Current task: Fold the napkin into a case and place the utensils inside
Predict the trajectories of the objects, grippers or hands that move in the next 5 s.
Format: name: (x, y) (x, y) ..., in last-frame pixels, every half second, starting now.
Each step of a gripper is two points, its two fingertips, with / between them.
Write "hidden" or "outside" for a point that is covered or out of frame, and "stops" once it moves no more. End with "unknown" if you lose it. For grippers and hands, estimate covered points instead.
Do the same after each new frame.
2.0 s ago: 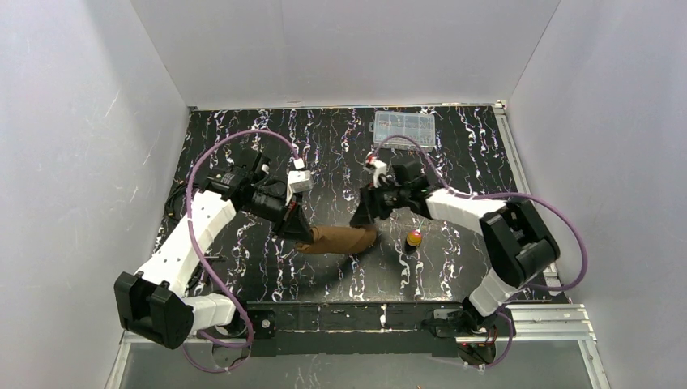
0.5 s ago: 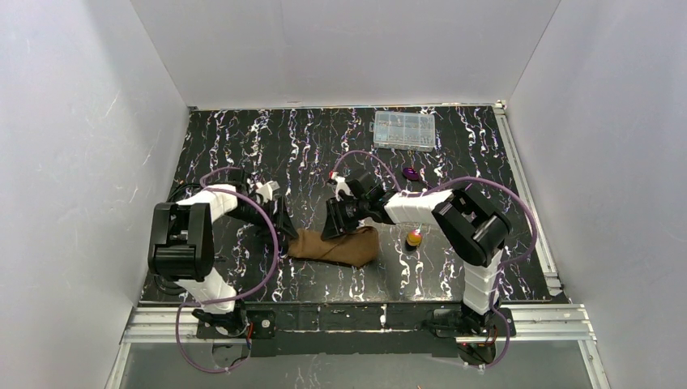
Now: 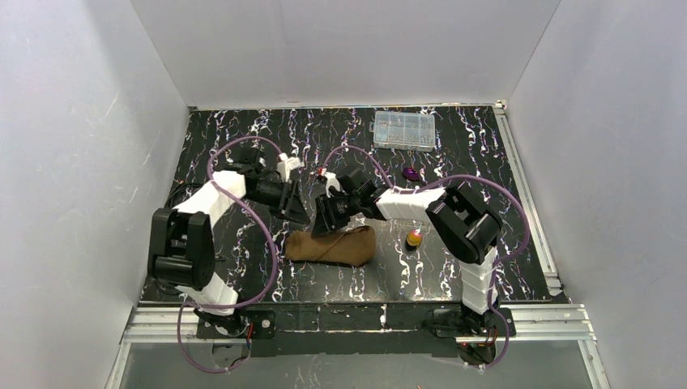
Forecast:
purple spoon: (430, 186) (430, 186) (430, 186) (430, 186) (430, 186) (430, 186) (432, 186) (429, 189) (402, 177) (364, 153) (336, 152)
left gripper: (304, 225)/(309, 220) (302, 241)/(307, 237) (294, 244)/(300, 242) (296, 232)/(302, 229) (295, 216)/(301, 212) (274, 187)/(282, 183) (266, 181)/(274, 177) (268, 177)/(276, 174) (291, 183)/(299, 180) (325, 196)/(332, 193) (328, 191)/(335, 188)
right gripper: (311, 234)/(318, 237) (345, 205)/(352, 208) (350, 253)/(356, 255) (365, 210)/(373, 212) (383, 175)/(393, 177) (408, 183)/(421, 185) (408, 174)/(420, 176) (416, 173)/(424, 173) (402, 157)/(408, 161) (373, 132)/(376, 141) (344, 136)/(350, 144)

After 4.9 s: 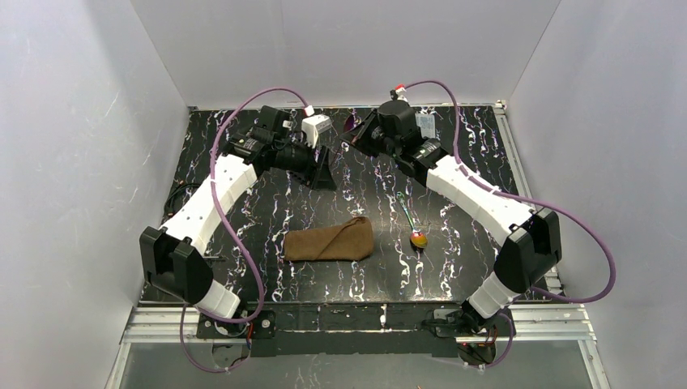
purple spoon: (337, 152) (333, 160) (334, 174) (333, 181) (336, 185) (360, 219) (366, 228) (359, 231) (340, 238) (338, 243) (338, 243)
left gripper: (330, 191)/(337, 188) (321, 195)/(326, 193) (319, 210)/(324, 207) (317, 219)/(322, 216) (313, 225)/(319, 221) (290, 230)/(296, 228) (288, 236)/(294, 234) (288, 243)/(293, 241) stops
right gripper: (346, 136)/(351, 144) (347, 140)/(352, 146) (359, 148)/(362, 152) (358, 153)/(362, 157) (362, 158)/(365, 162) (390, 198)/(393, 202) (397, 212)/(400, 216) (388, 218)/(392, 223) (370, 226)/(373, 230) (355, 231)/(361, 239) (390, 224)/(412, 235)

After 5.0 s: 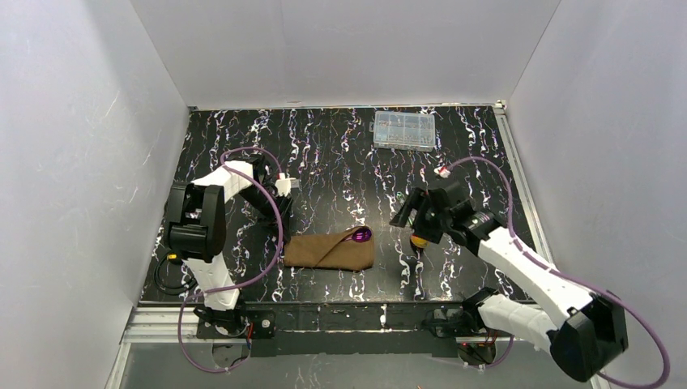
iridescent gold utensil: (411, 221) (411, 221) (410, 215) (408, 190) (392, 223) (383, 249) (371, 255) (361, 254) (343, 252) stops
left gripper: (286, 243)/(291, 241) (286, 243)/(291, 241) (286, 243)/(291, 241) (286, 243)/(291, 241) (286, 243)/(291, 241) (286, 243)/(291, 241) (286, 243)/(291, 241) (286, 244)/(291, 242) (286, 245)/(291, 243) (285, 241)/(291, 239) (280, 227)/(288, 224)
right gripper: (391, 224)/(412, 235) (410, 240)/(423, 252) (420, 236)/(422, 244) (426, 207)/(425, 213) (421, 231)/(421, 238) (415, 255)/(415, 261) (403, 258)/(404, 265) (389, 255)/(392, 261) (370, 251)/(374, 256) (361, 241)/(369, 245) (374, 217)/(399, 215)

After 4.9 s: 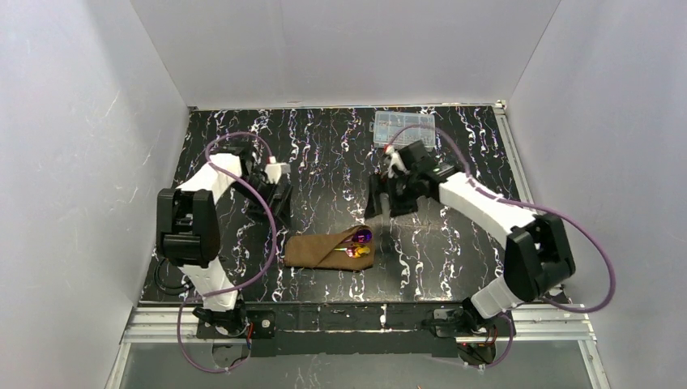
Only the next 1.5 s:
left gripper: (282, 228)/(290, 226) (266, 222)/(278, 211) (265, 217)/(272, 201) (265, 217)/(272, 201)
right gripper: (365, 218)/(391, 216) (435, 205)/(455, 211) (449, 200)/(464, 205) (441, 209)/(456, 214)

